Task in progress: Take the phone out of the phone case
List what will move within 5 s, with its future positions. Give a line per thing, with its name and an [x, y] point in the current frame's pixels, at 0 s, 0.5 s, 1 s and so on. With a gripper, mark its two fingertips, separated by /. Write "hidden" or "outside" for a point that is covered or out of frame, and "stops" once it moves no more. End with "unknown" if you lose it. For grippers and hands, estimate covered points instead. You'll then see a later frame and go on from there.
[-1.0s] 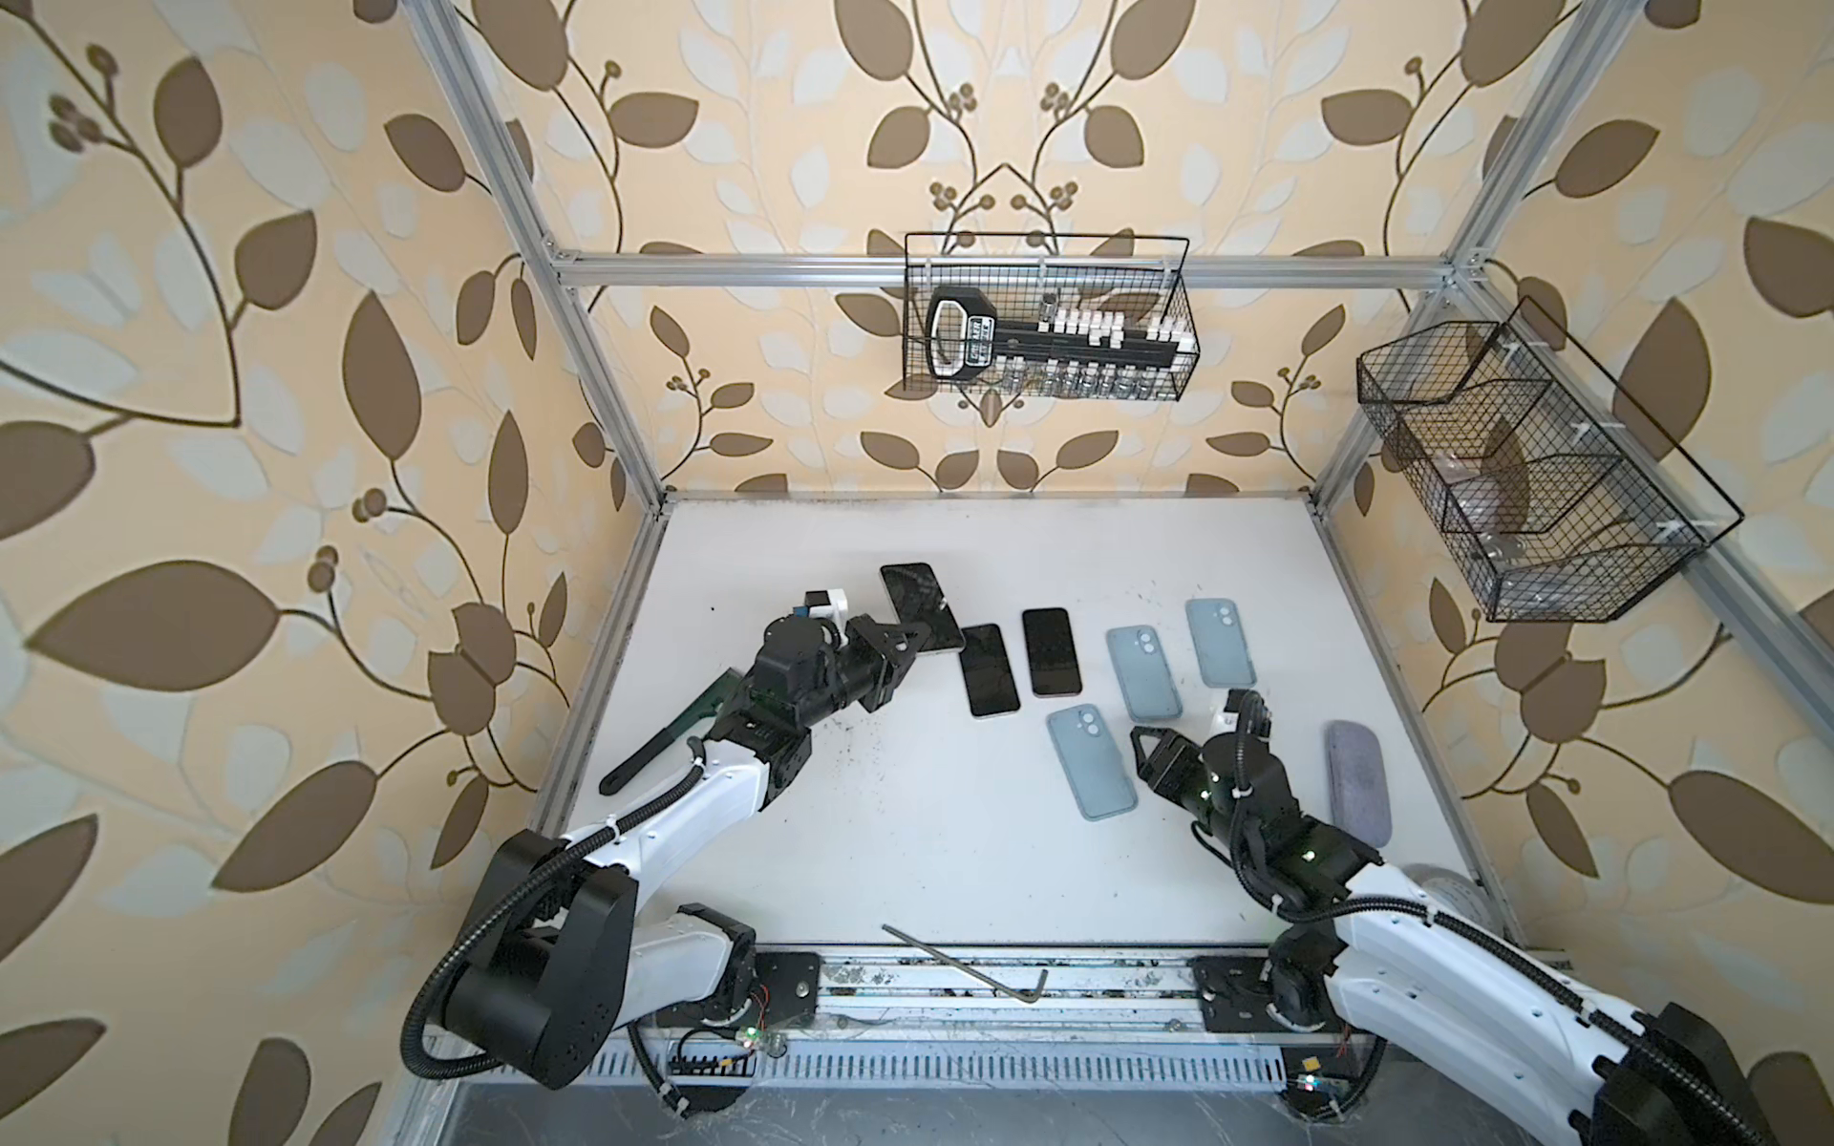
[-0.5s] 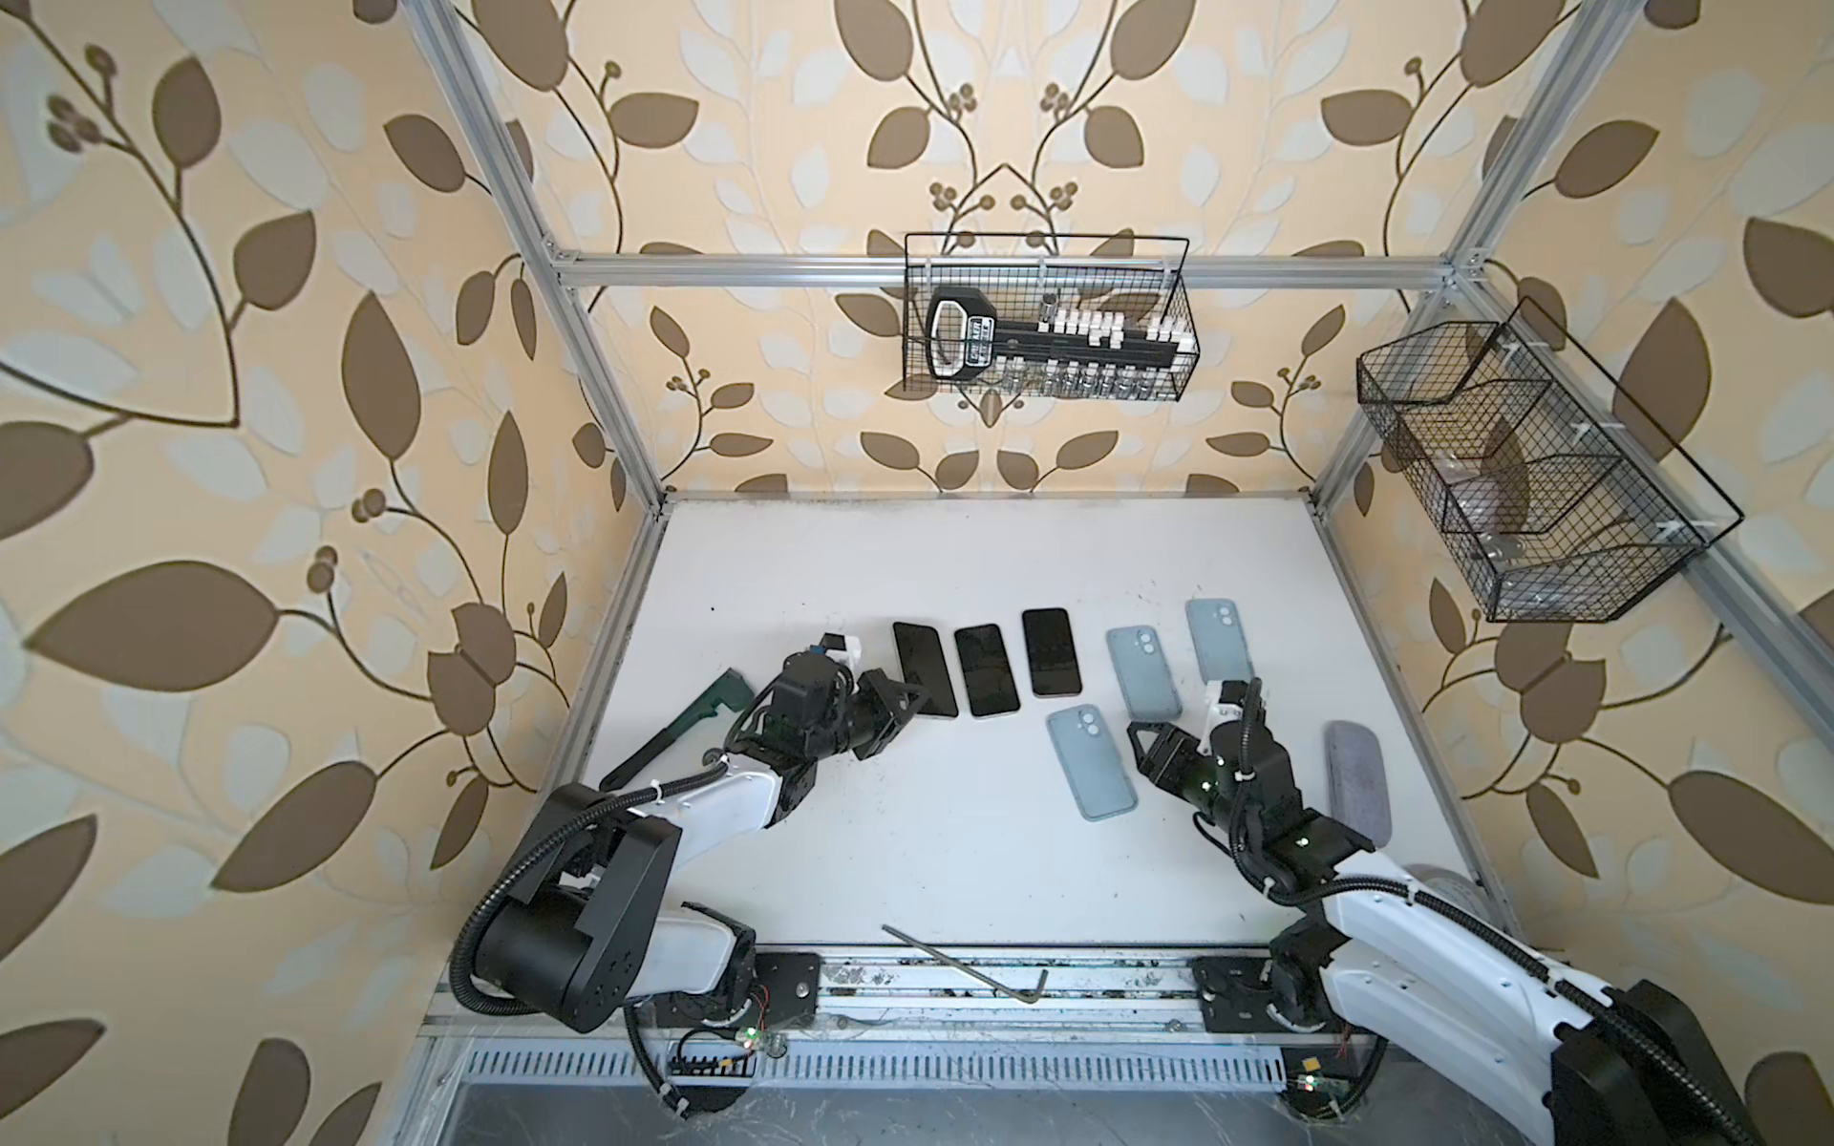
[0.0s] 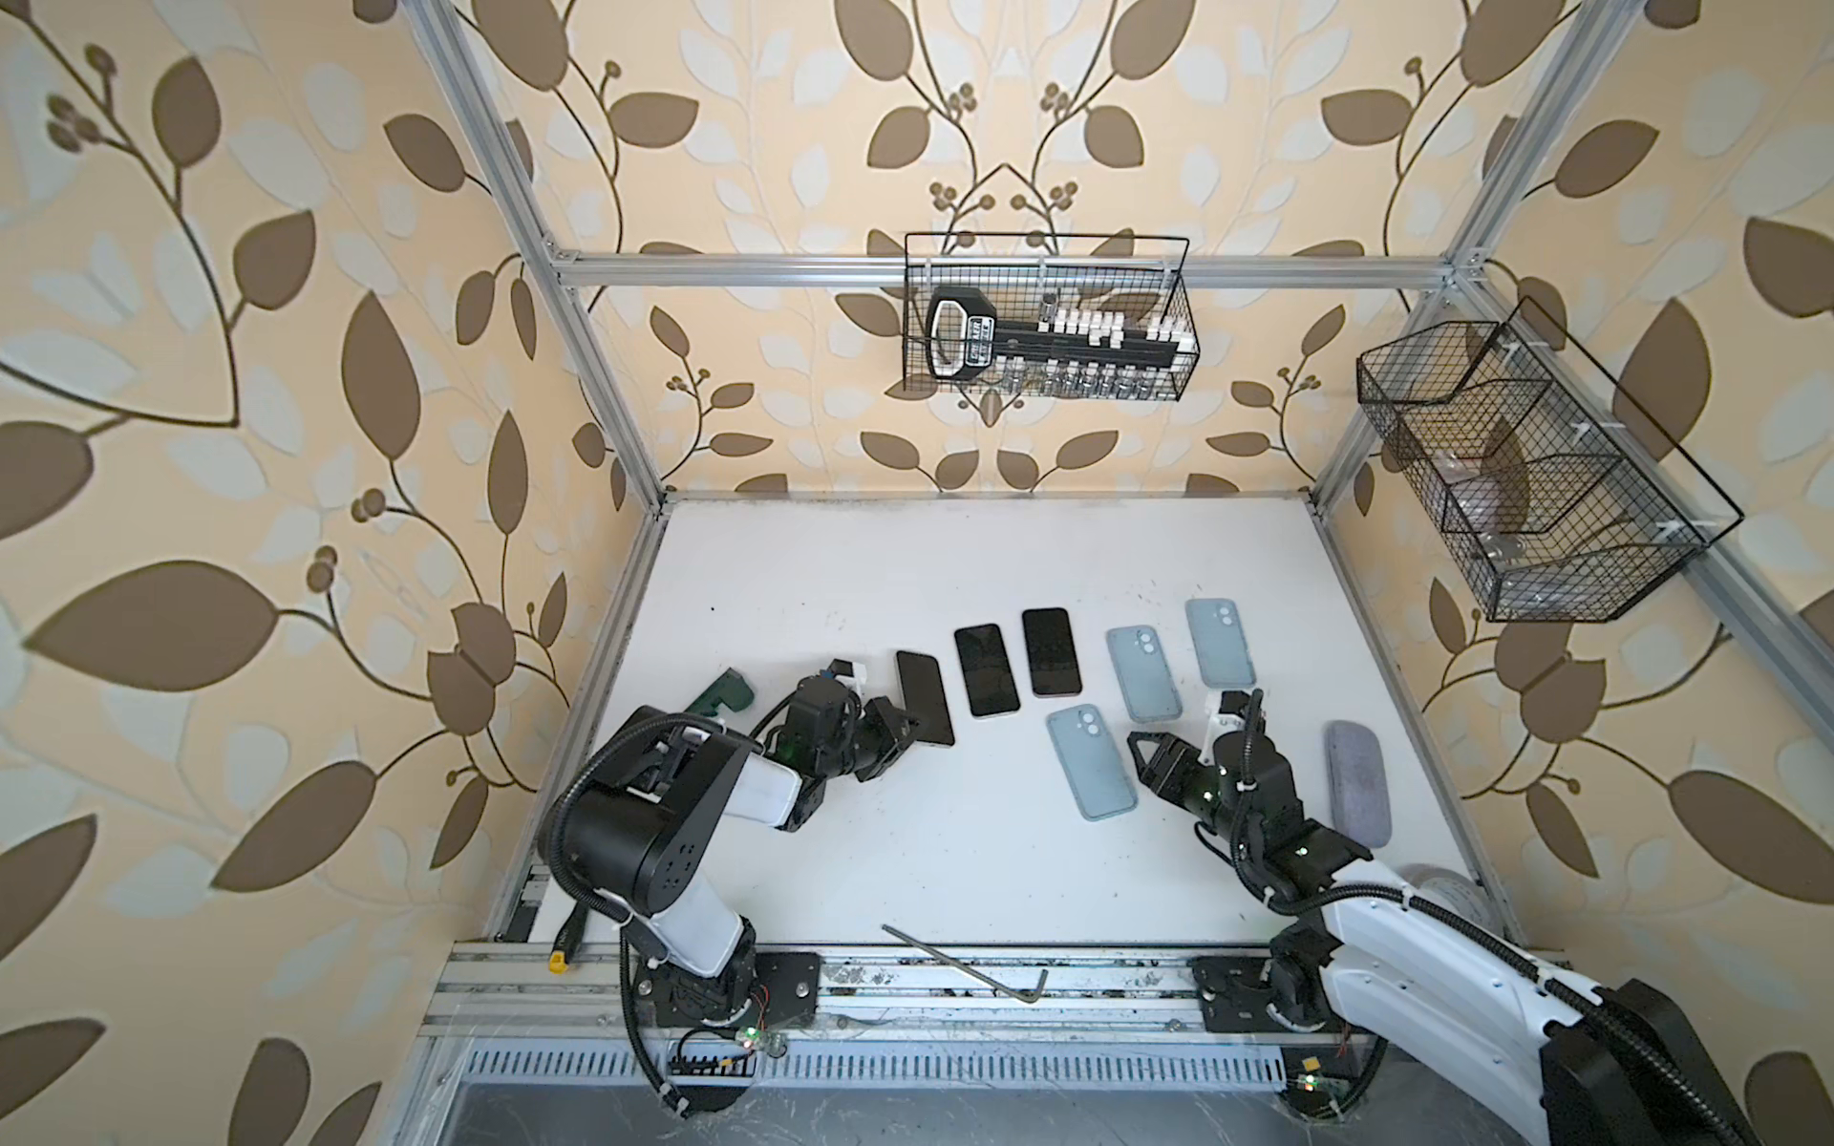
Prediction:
left gripper: [914, 719]/[908, 733] [912, 709]/[906, 723] [915, 706]/[908, 722] [920, 705]/[911, 722] [902, 688]/[893, 710] [852, 650]/[832, 664] [815, 621]/[787, 630] [782, 618]/[758, 624] [762, 641]/[743, 645] [770, 658]/[753, 663] [784, 654]/[766, 660]
right gripper: [1132, 733]/[1141, 774] [1137, 736]/[1146, 774] [1138, 739]/[1146, 776] [1138, 742]/[1146, 779] [1138, 738]/[1147, 775] [1151, 671]/[1160, 716] [1168, 608]/[1176, 658] [1191, 581]/[1193, 634] [1205, 616]/[1201, 671] [1203, 656]/[1197, 710] [1195, 662]/[1189, 715]

